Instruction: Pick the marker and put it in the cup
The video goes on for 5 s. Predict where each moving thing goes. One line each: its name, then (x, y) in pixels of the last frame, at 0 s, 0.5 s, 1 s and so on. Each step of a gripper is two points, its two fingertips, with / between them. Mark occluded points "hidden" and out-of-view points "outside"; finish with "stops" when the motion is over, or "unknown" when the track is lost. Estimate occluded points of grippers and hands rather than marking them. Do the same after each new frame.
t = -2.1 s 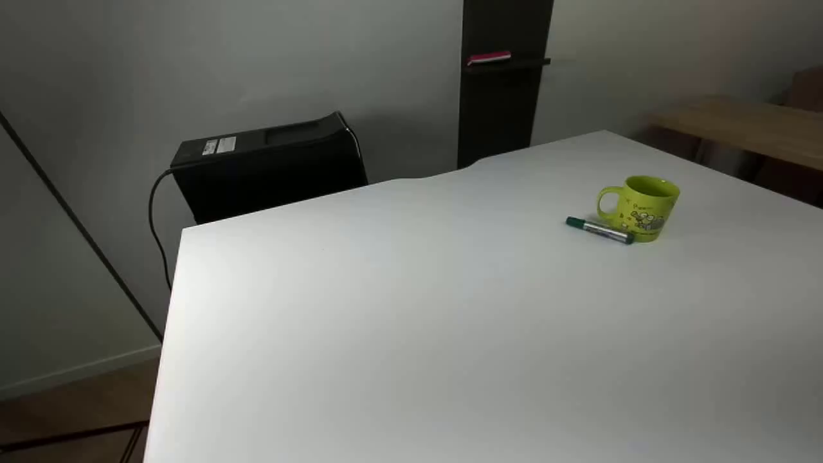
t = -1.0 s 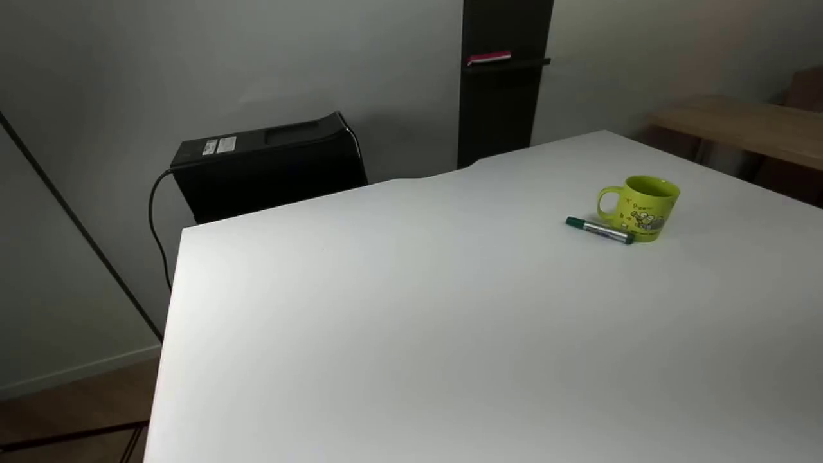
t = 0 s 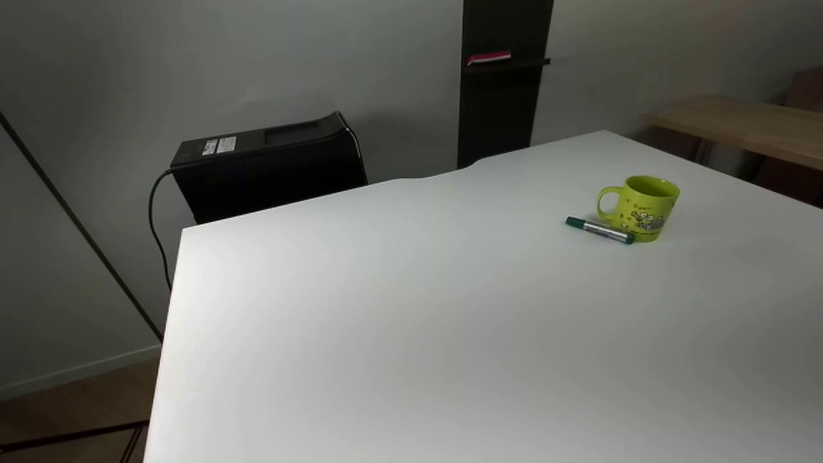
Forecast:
gripper: outside outside outside outside outside (771, 136)/(771, 161) (738, 121)/(730, 143) (700, 113)/(689, 133) (658, 118)/(647, 137) (629, 131)/(621, 150) (626, 147)/(618, 165)

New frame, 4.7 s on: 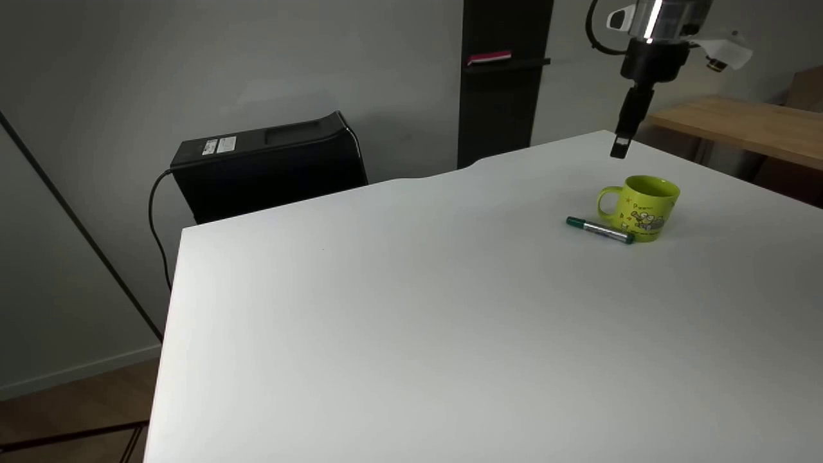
gripper: (625, 139)/(618, 157) (625, 154)/(618, 172) (623, 169)/(617, 187) (618, 179)/(612, 198) (614, 189)/(608, 209) (612, 191)/(605, 212) (607, 189)/(596, 209) (603, 183)/(590, 205) (602, 198)/(592, 223) (606, 203)/(596, 229) (608, 211)/(598, 237)

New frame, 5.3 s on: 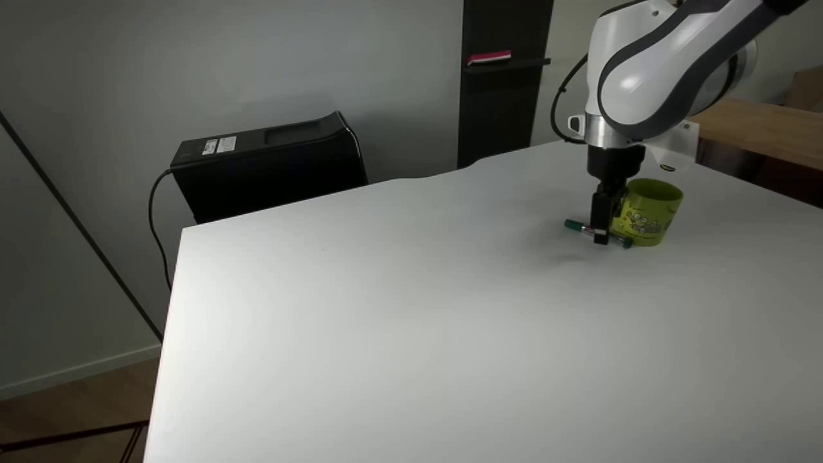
green-capped marker: (598, 233) (598, 233) (598, 233) (598, 233) (598, 233) (598, 233) (598, 233) (598, 233) (599, 231) (601, 228) (605, 214)
lime green mug: (644, 212) (652, 212) (667, 213) (670, 213) (670, 213) (670, 213) (670, 213) (670, 213) (673, 214) (678, 215) (684, 215)
gripper: (612, 217)/(602, 242) (618, 218)/(607, 243) (636, 206)/(622, 230) (643, 180)/(628, 205) (624, 181)/(611, 208) (608, 189)/(594, 215) (609, 203)/(592, 224) (613, 213)/(596, 233) (617, 223)/(602, 243) (632, 234)/(625, 244) (651, 229)/(647, 234)

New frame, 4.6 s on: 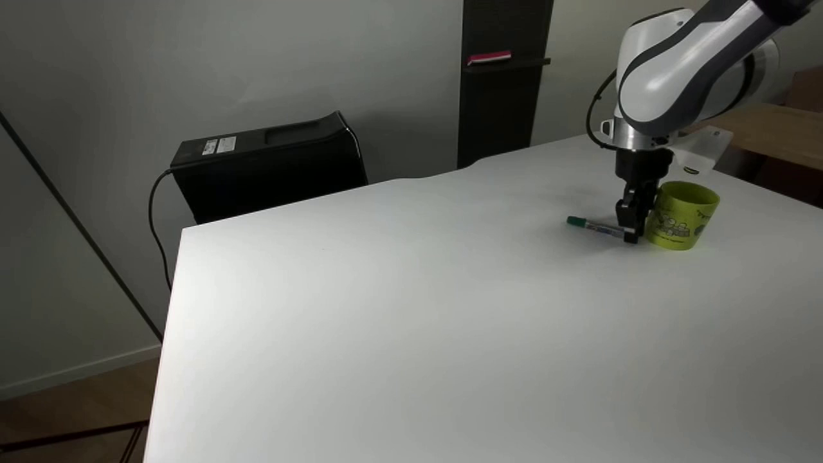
green-capped marker: (602, 228) (606, 210) (611, 193) (637, 141) (738, 98) (752, 109) (765, 120) (737, 128) (710, 138) (711, 151) (725, 172)
gripper: (638, 235)/(632, 242) (652, 228)/(647, 233) (646, 201)/(641, 206) (665, 148)/(659, 153) (796, 99)/(788, 102) outside outside/(812, 120) (784, 134)/(771, 127) (751, 143)/(738, 134) (748, 153)/(735, 143) (765, 178)/(751, 168)

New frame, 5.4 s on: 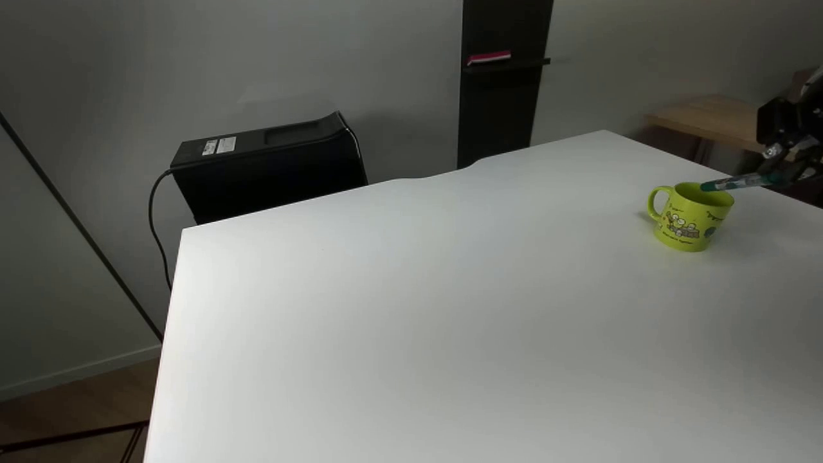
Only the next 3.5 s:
green-capped marker: (742, 183) (751, 187) (750, 193) (740, 198) (719, 208) (702, 216) stops
gripper: (784, 185)/(769, 174) (795, 191)/(780, 180) (790, 198)/(776, 187) (780, 202)/(766, 192) (782, 212)/(750, 189) (809, 201)/(750, 173) outside/(776, 164) (821, 190)/(780, 203)

